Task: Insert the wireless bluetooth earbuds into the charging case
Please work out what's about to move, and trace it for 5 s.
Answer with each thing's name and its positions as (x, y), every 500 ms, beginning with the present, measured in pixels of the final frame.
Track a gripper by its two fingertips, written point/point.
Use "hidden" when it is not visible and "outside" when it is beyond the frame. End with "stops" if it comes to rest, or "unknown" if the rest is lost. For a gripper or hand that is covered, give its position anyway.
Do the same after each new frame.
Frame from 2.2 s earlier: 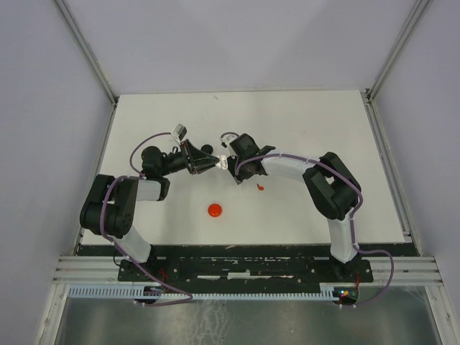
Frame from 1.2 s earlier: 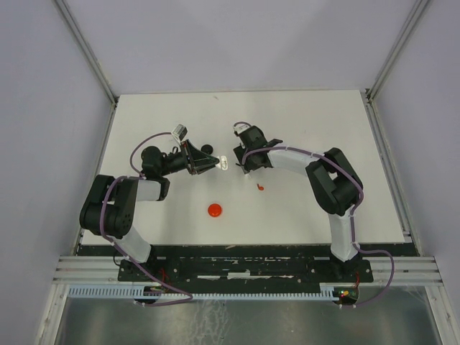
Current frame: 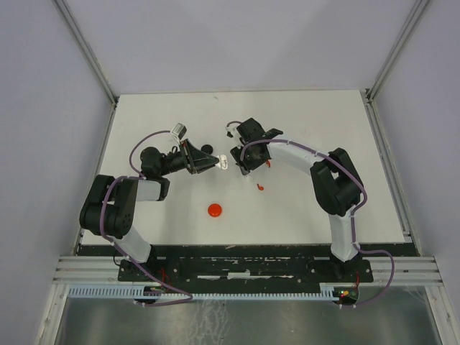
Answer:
white charging case: (222, 162) (221, 164) (220, 164) (220, 164) (220, 164) (221, 164) (227, 166) (238, 168) stops
white earbud: (247, 177) (247, 177) (247, 177) (247, 177) (247, 177) (247, 177) hidden (245, 147) (243, 151) (240, 156) (240, 162)
robot's left gripper: (219, 161)/(219, 159) (218, 162)/(218, 161) (217, 163)/(217, 161) (216, 163)/(216, 161) (216, 162)/(216, 161) (216, 162)/(216, 161) (226, 167)/(226, 165) (237, 167)/(236, 165) stops
robot's right gripper: (243, 173)/(252, 167) (242, 178)/(251, 172) (243, 179)/(250, 173) (244, 179)/(250, 175) (245, 178)/(249, 175) (246, 176)/(248, 174) (251, 140)/(254, 139) (247, 144)/(249, 142) (244, 150)/(246, 147) (239, 156)/(241, 153) (240, 161)/(242, 158)

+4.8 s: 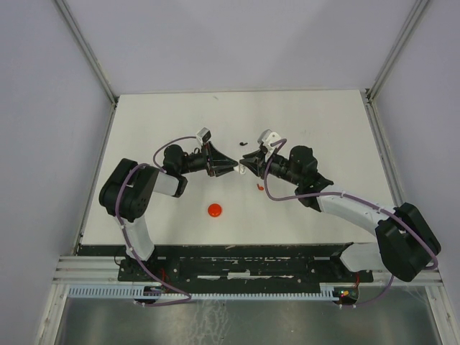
white charging case: (241, 168) (241, 167) (241, 167) (240, 166) (240, 165) (240, 164) (239, 163) (238, 152) (243, 145) stops
white earbud: (240, 162) (240, 163) (240, 164) (240, 164) (240, 165) (241, 165) (241, 163) (240, 152) (245, 145) hidden hidden
robot's left gripper: (238, 166)/(238, 163) (238, 165)/(238, 163) (238, 165)/(238, 163) (239, 164)/(238, 161) (238, 162)/(238, 160) (238, 162)/(237, 159) (237, 161)/(236, 158) (235, 154)/(235, 151) (241, 143)/(240, 140) (242, 146)/(241, 143) (242, 147)/(241, 143)
robot's right gripper: (240, 160)/(242, 157) (240, 161)/(242, 158) (240, 162)/(241, 159) (240, 163)/(241, 160) (240, 163)/(242, 159) (236, 164)/(246, 150) (250, 139)/(268, 129) (256, 158)/(276, 150) (245, 165)/(264, 156) (243, 155)/(264, 147) (252, 151)/(275, 144)

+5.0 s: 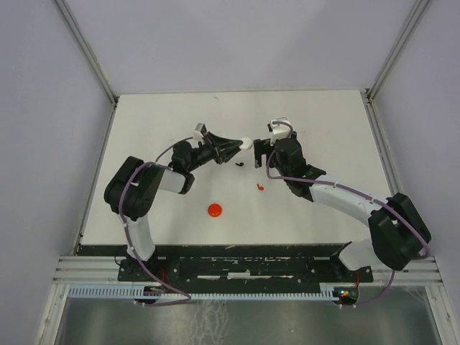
white charging case: (246, 144) (256, 131) (266, 129) (268, 137) (268, 140) (268, 140) (265, 139) (258, 139) (252, 139) stops
robot's left gripper: (243, 145)/(242, 142) (254, 128)/(255, 125) (264, 130)/(266, 128) (264, 140)/(267, 138) (264, 142)/(269, 137) (264, 142)/(273, 132) (262, 141)/(273, 131) (247, 140)/(259, 129) (237, 128)/(249, 117) (207, 128)/(218, 115) (195, 132)/(207, 119)
robot's right gripper: (256, 151)/(279, 145) (272, 162)/(296, 158) (267, 176)/(288, 169) (247, 198)/(264, 186) (235, 211)/(250, 196) (231, 218)/(244, 201) (226, 217)/(238, 200) (223, 216)/(235, 199) (220, 214)/(232, 197) (217, 214)/(229, 197) (212, 213)/(223, 195)

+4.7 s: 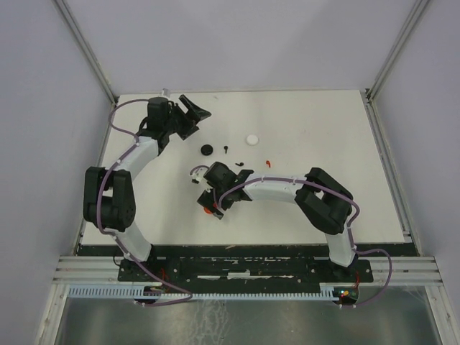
red charging case: (210, 208) (211, 202) (215, 196) (219, 191) (220, 191) (221, 191) (221, 191) hidden hidden hidden (234, 173)
robot's left gripper: (198, 128)/(210, 114) (190, 136)/(202, 124) (180, 139)/(193, 127) (179, 144)/(192, 132) (179, 145)/(192, 133) (180, 148)/(193, 136) (181, 148)/(193, 136) (181, 148)/(194, 136) (181, 150)/(194, 139) (189, 152)/(199, 142) (208, 160)/(215, 151)
robot's right gripper: (215, 215)/(226, 197) (208, 209)/(220, 192) (209, 202)/(222, 185) (211, 191)/(225, 176) (212, 193)/(226, 178) (214, 195)/(227, 183) (215, 197)/(227, 186) (216, 197)/(226, 187) (217, 196)/(225, 187) (227, 191)/(236, 183) (232, 178)/(240, 170)

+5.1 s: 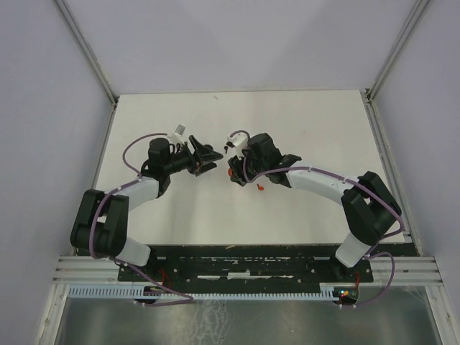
red charging case: (234, 173) (232, 173) (232, 173) (232, 173) (231, 173) (233, 172) (234, 171) (234, 170) (234, 168) (233, 164) (232, 160)
robot's left gripper: (216, 165)/(222, 156) (222, 174)/(228, 166) (227, 176)/(232, 169) (228, 174)/(231, 169) (228, 172)/(230, 169) (229, 171)/(230, 169) (229, 171)/(231, 169) (230, 168)/(231, 166) (231, 166)/(232, 164) (231, 164)/(232, 162) (229, 159)/(230, 157)
robot's right gripper: (231, 179)/(239, 170) (231, 180)/(239, 171) (230, 179)/(237, 171) (230, 179)/(237, 171) (230, 179)/(237, 170) (228, 180)/(239, 168) (235, 156)/(253, 144) (238, 163)/(258, 152) (239, 171)/(258, 161) (239, 172)/(258, 162) (237, 168)/(257, 158)

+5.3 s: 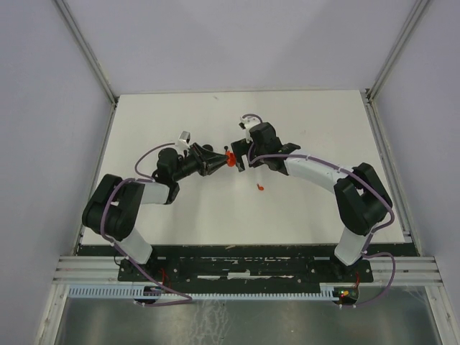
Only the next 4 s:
red charging case: (231, 158) (229, 155) (229, 153) (229, 156) (230, 158) (229, 160) (227, 161) (224, 162) (222, 162)
robot's left gripper: (228, 160)/(228, 157) (227, 157)/(227, 155) (226, 155)/(225, 152) (226, 158)/(226, 156) (227, 162)/(226, 159) (227, 162)/(226, 159) (226, 163)/(225, 160) (220, 162)/(219, 159) (218, 163)/(218, 161)
robot's right gripper: (236, 164)/(256, 155) (242, 164)/(263, 156) (259, 163)/(282, 157) (264, 162)/(286, 157) (259, 172)/(276, 167) (251, 190)/(267, 184) (248, 194)/(264, 188) (241, 198)/(256, 192) (237, 196)/(253, 189)

